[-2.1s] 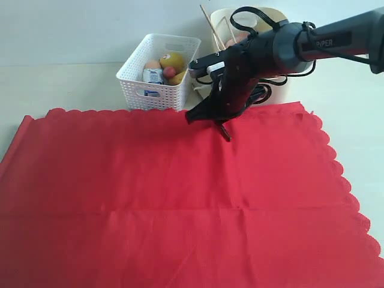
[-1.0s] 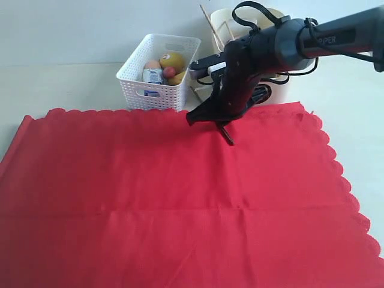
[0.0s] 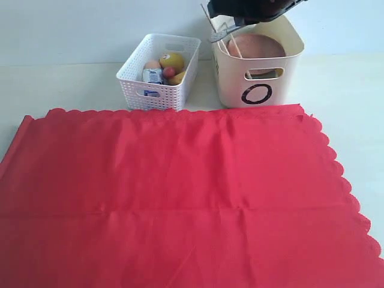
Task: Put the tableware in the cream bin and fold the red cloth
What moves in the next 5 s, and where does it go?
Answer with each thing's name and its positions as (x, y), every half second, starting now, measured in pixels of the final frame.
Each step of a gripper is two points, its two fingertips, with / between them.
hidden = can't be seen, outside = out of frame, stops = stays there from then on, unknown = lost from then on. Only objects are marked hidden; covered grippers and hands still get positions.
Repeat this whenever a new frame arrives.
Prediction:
table knife: (240, 28) (264, 41) hidden hidden hidden hidden hidden hidden hidden hidden hidden
wooden chopsticks: (228, 42) (250, 55) (260, 53) (252, 57) stops
right gripper: (211, 13)/(209, 7) (235, 28)/(234, 22) (249, 31)/(234, 18) outside (328, 7)/(328, 2) (234, 84)/(233, 79) (215, 117)/(214, 112) (210, 141)/(208, 136) (205, 165)/(202, 161) (204, 169)/(202, 164) (204, 169)/(202, 164)

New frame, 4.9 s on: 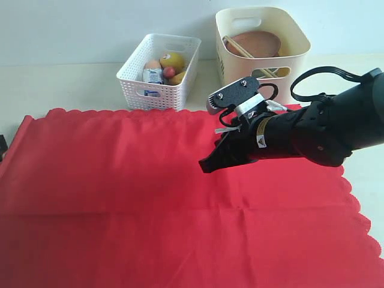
red scalloped cloth: (181, 203) (181, 203) (181, 203) (181, 203) (180, 202) (176, 198) (164, 193) (183, 197) (211, 203) (235, 206) (262, 212)
left gripper: (1, 157)/(5, 143) (34, 164)/(34, 152) (42, 161)/(42, 153) (49, 158)/(49, 155) (50, 155)/(50, 152) (38, 132)/(38, 129) (76, 105)/(76, 101) (154, 121)/(154, 117) (238, 148)/(239, 144) (303, 159)/(303, 151) (332, 164)/(328, 145)
right gripper: (204, 169)/(202, 164) (204, 169)/(202, 164) (206, 173)/(204, 168) (209, 177)/(206, 173) (212, 189)/(209, 184) (213, 192)/(210, 187) (195, 213)/(191, 208) (235, 162)/(232, 157) (290, 92)/(289, 87) (323, 39)/(323, 33) (318, 47)/(318, 41)

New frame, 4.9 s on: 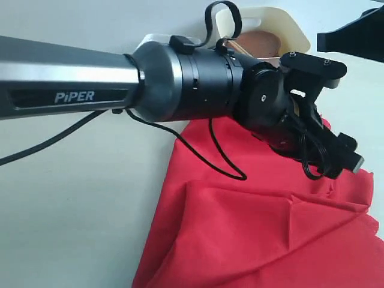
red scalloped cloth: (262, 212) (262, 210) (262, 210) (263, 209) (264, 208) (265, 208) (265, 208) (265, 208) (268, 207) (273, 206) (278, 206)
left gripper: (358, 166)/(353, 143) (227, 159)/(230, 152) (194, 235)/(197, 229) (253, 287)/(256, 287) (257, 287)/(260, 285) (262, 287)/(265, 282) (233, 246)/(235, 235) (153, 151)/(150, 125) (129, 134)/(126, 105) stops
right gripper: (319, 46)/(319, 40) (316, 52)/(316, 46) (299, 62)/(299, 56) (298, 66)/(298, 60) (298, 66)/(298, 60) (297, 75)/(297, 69) (284, 108)/(284, 102) (252, 161)/(251, 156) (259, 182)/(257, 177) (271, 166)/(269, 161) (281, 143)/(280, 138)

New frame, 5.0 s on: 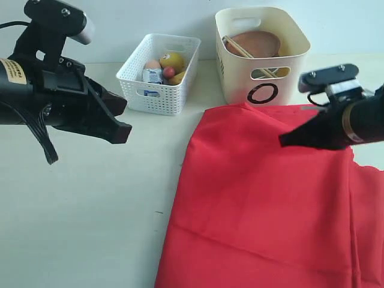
red scalloped cloth: (278, 206) (283, 204) (288, 202) (338, 195) (346, 191) (344, 191) (350, 166) (346, 149) (342, 132) (338, 116) (336, 111)
cream bin with black circle: (261, 58) (261, 58) (261, 58) (261, 58) (261, 58) (261, 58) (261, 58) (258, 58) (255, 58) (251, 58) (250, 59)
wooden chopsticks: (251, 58) (251, 58) (251, 58) (251, 58) (251, 58) (251, 58) (251, 58) (248, 58) (246, 58) (242, 58) (241, 59)
right gripper: (281, 143)/(280, 138) (278, 158)/(276, 154) (275, 174)/(272, 169) (334, 165)/(331, 160) (351, 143)/(351, 137) (308, 143)/(308, 137) (317, 140)/(317, 135) (306, 120)/(305, 116) (294, 101)/(293, 97) (288, 87)/(286, 83) (297, 82)/(288, 73)

